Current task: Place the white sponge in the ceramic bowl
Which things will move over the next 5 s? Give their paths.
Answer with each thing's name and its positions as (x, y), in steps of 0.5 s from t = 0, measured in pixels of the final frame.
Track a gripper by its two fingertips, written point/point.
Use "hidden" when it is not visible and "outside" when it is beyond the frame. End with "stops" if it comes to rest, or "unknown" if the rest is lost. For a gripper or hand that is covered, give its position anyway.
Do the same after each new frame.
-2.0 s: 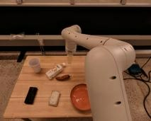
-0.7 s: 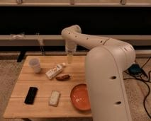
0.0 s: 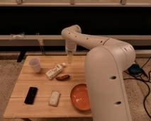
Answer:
robot's right gripper: (69, 64)/(70, 54) (67, 66)/(69, 56) (61, 76)/(63, 65) (53, 94)/(55, 80) (49, 108)/(53, 93) (49, 110)/(54, 95) stops

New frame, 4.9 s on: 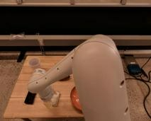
white sponge: (54, 98) (54, 98) (54, 98) (54, 98) (54, 98) (55, 99) (56, 99) (59, 97) (67, 94) (76, 91) (83, 92)
robot's right gripper: (49, 110)/(54, 94) (50, 109)/(53, 93) (54, 104)/(47, 91) (58, 98)/(49, 88) (59, 99)/(49, 90) (58, 100)/(49, 92) (54, 95)/(53, 94) (58, 93)/(57, 92) (68, 90)/(68, 89) (83, 89)/(82, 80) (88, 98)/(86, 81)

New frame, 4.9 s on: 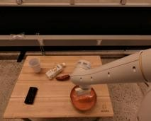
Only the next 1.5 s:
white sponge: (83, 91) (86, 97) (85, 99) (84, 99)
robot's right gripper: (88, 97)/(86, 80) (87, 101)/(86, 83) (85, 98)/(83, 80) (81, 96)/(79, 78)

